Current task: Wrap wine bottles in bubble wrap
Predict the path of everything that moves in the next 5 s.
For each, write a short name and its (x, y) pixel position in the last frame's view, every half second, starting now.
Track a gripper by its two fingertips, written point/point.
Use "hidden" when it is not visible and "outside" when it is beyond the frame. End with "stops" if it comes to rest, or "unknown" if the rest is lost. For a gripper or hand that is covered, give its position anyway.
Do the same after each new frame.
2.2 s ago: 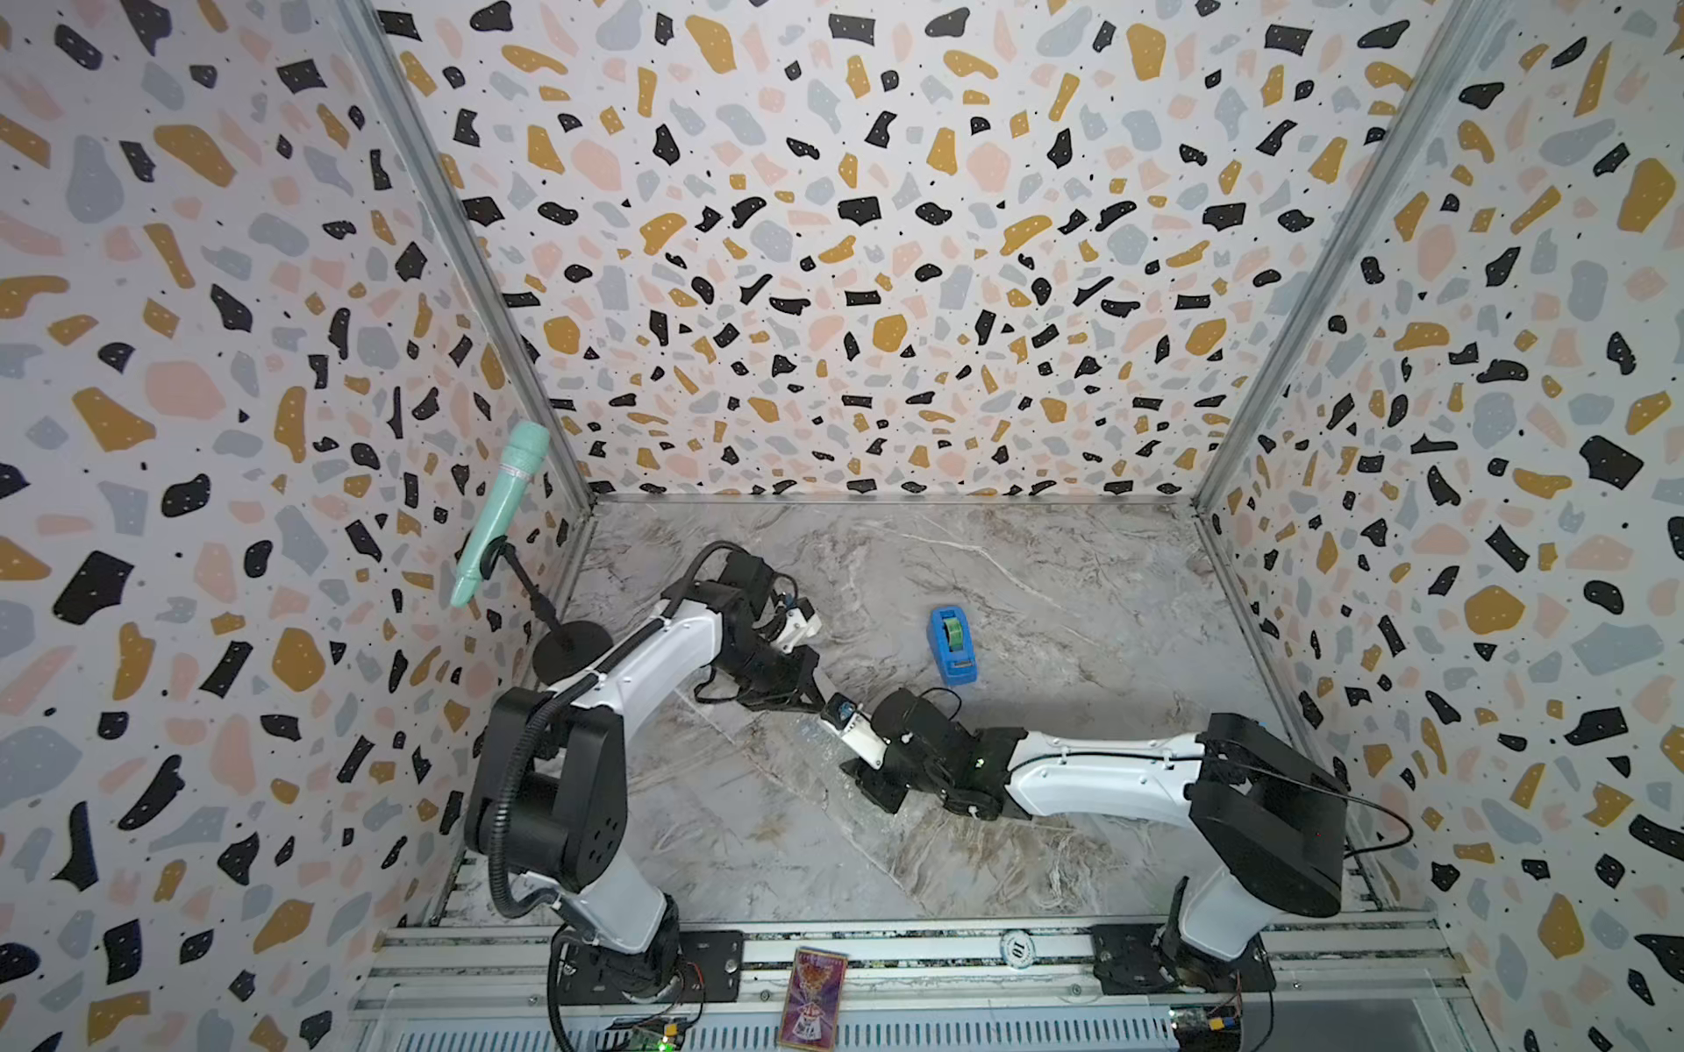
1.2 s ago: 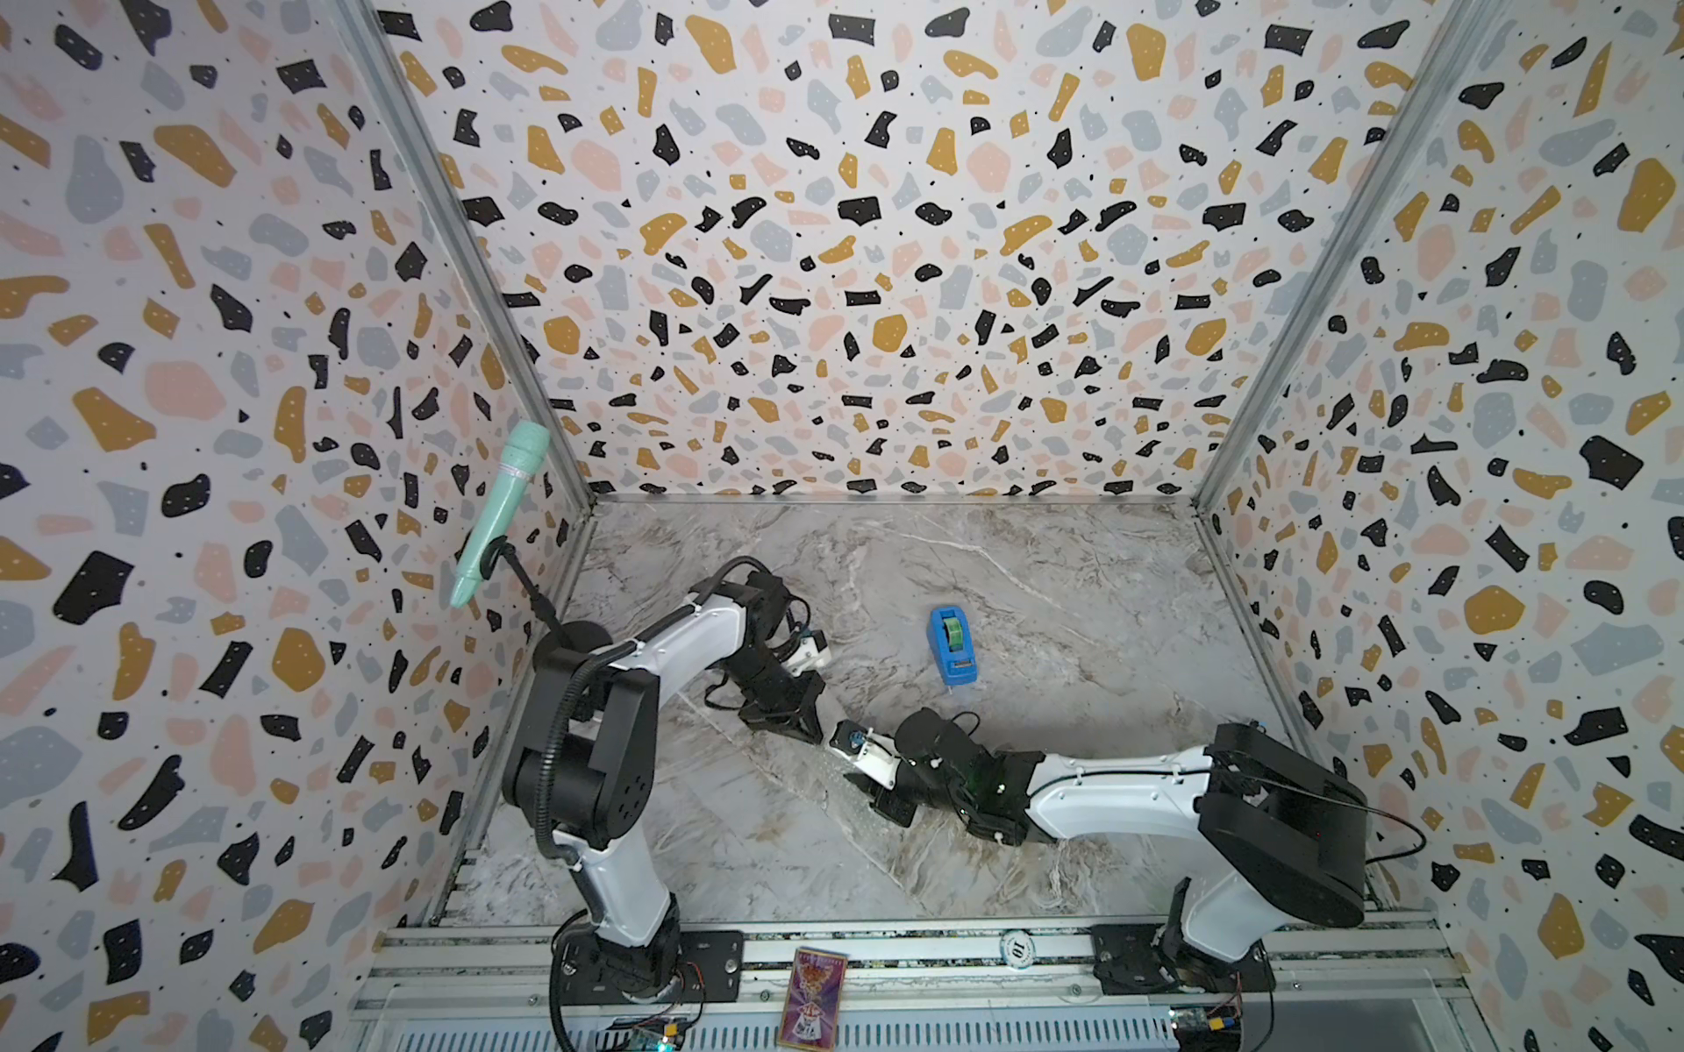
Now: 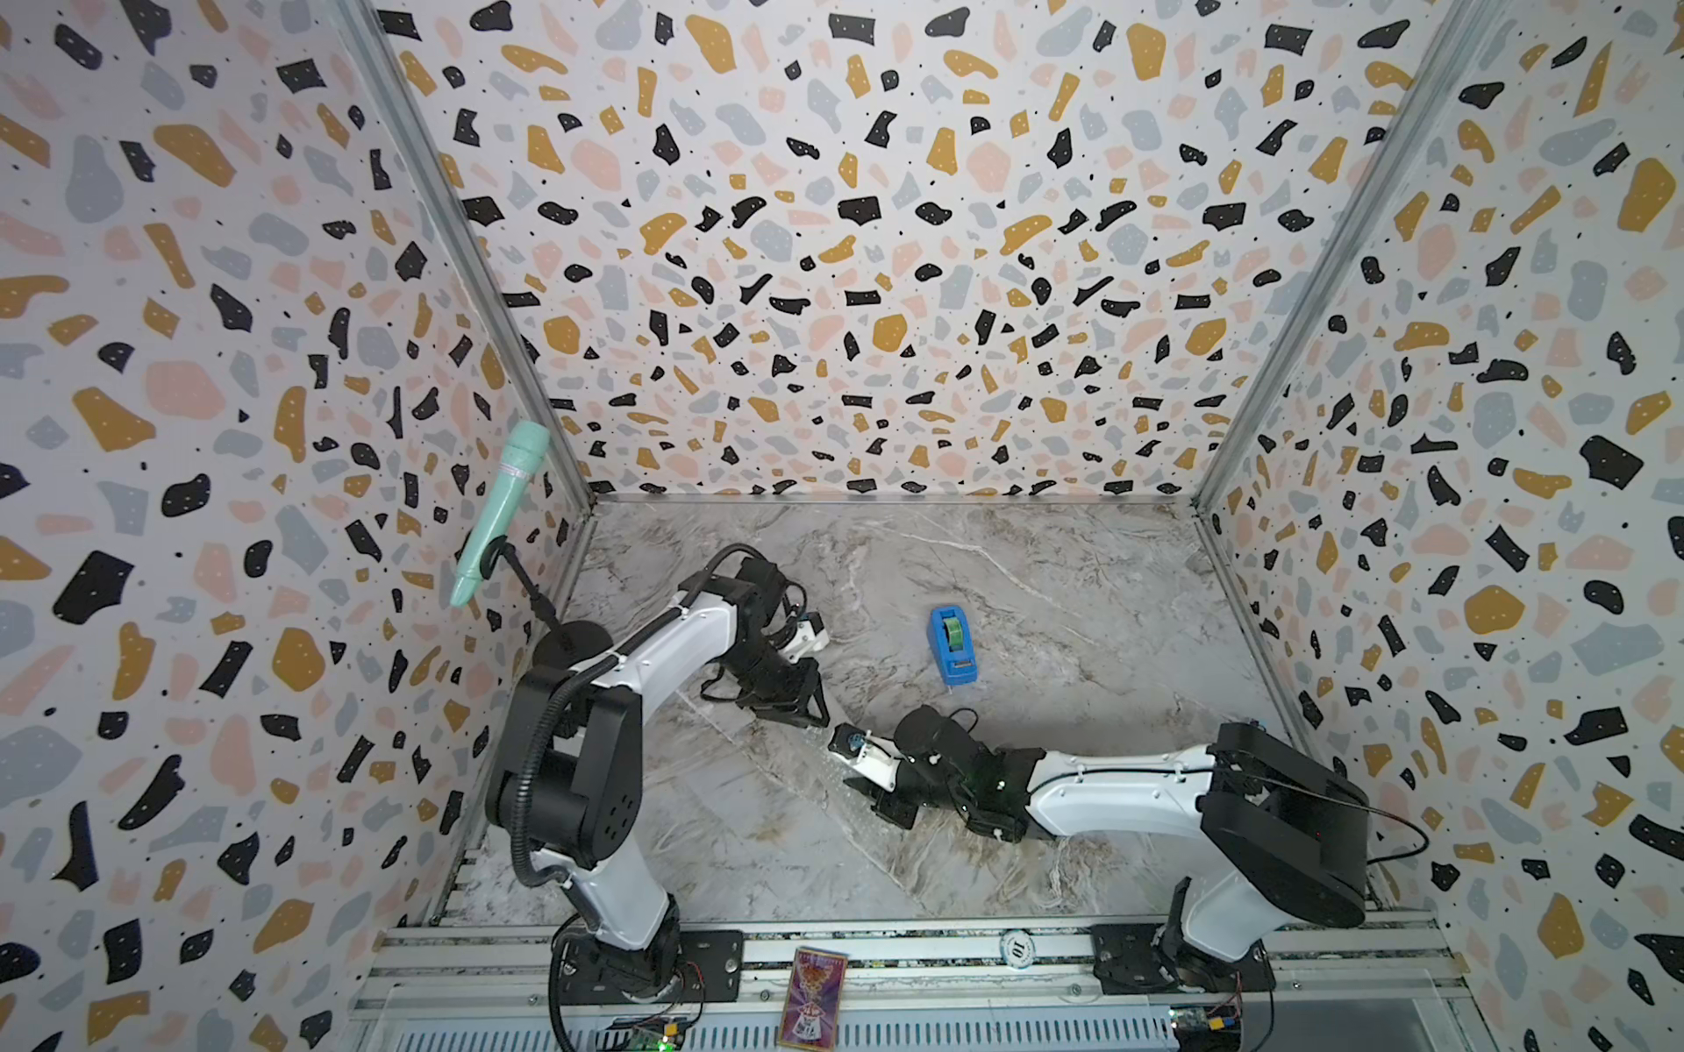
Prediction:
left gripper: (818, 729)/(829, 721) (819, 723)/(828, 713) (820, 717)/(827, 706) (819, 710)/(825, 696) (813, 703)/(820, 687) (819, 726)/(827, 710) (809, 711)/(817, 695) (804, 722)/(812, 706) (801, 729)/(809, 713) (798, 721)/(806, 705) (801, 734)/(809, 721)

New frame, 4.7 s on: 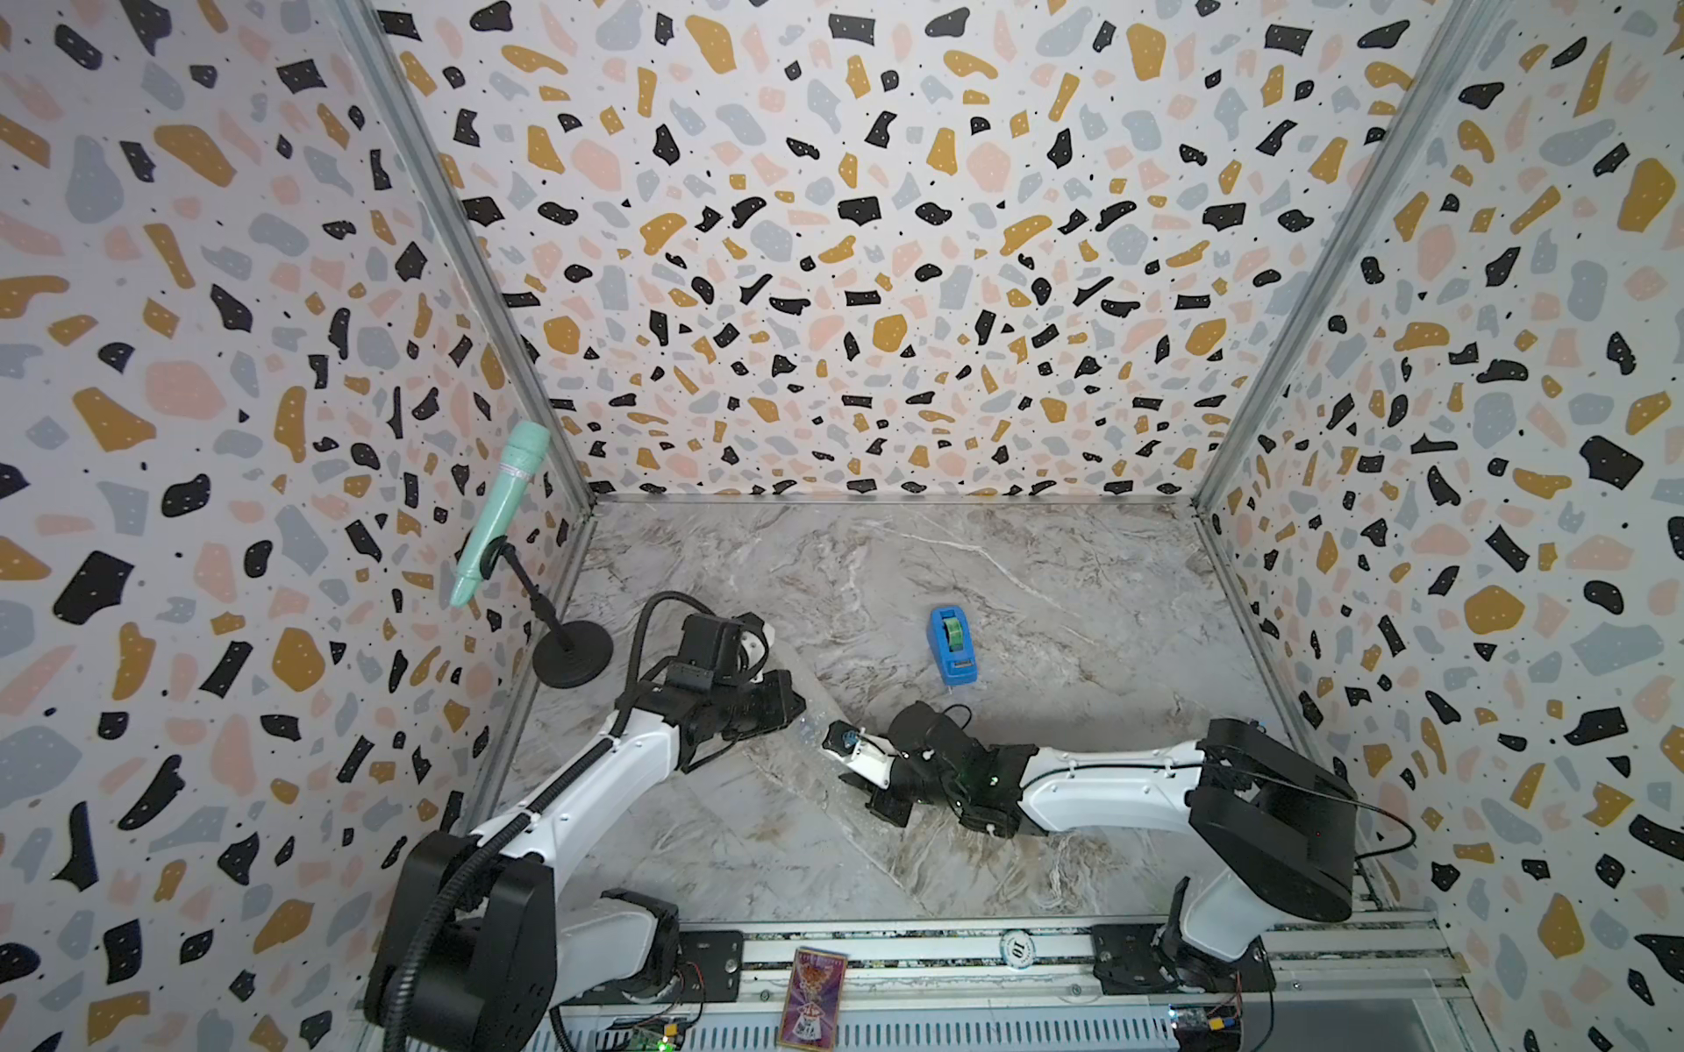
left gripper: (797, 718)/(805, 702) (810, 729)/(818, 715) (832, 718)/(839, 702) (836, 712)/(844, 696) (816, 690)/(824, 672) (775, 717)/(783, 701) (773, 739)/(781, 725) (798, 719)/(808, 704) (799, 687)/(808, 670) (756, 621)/(756, 585) (716, 638)/(711, 592)
right gripper: (837, 778)/(858, 757) (837, 778)/(858, 757) (837, 778)/(858, 757) (832, 789)/(853, 766) (830, 798)/(850, 773) (842, 757)/(867, 731) (874, 745)/(894, 725) (871, 757)/(888, 736) (900, 715)/(916, 697) (1015, 649)/(1021, 619) (1084, 661)/(1086, 622)

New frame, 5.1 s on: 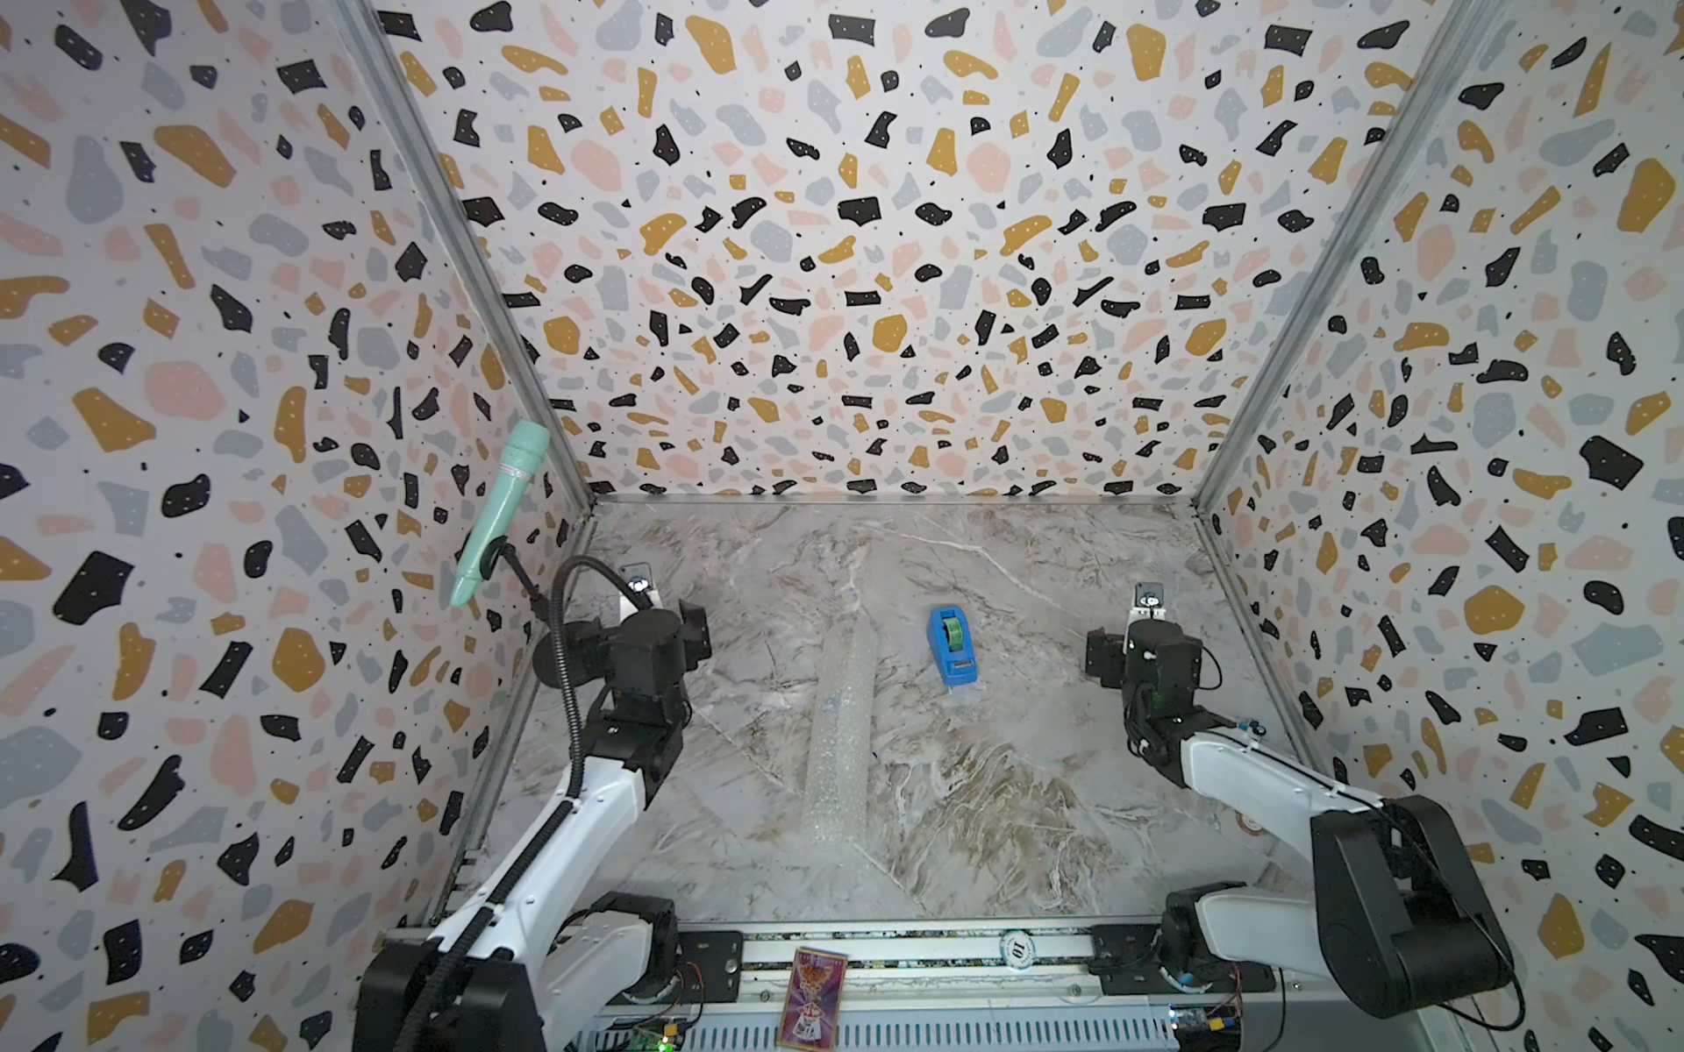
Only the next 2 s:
left gripper: (710, 655)/(705, 610) (717, 675)/(704, 630) (722, 691)/(701, 645) stops

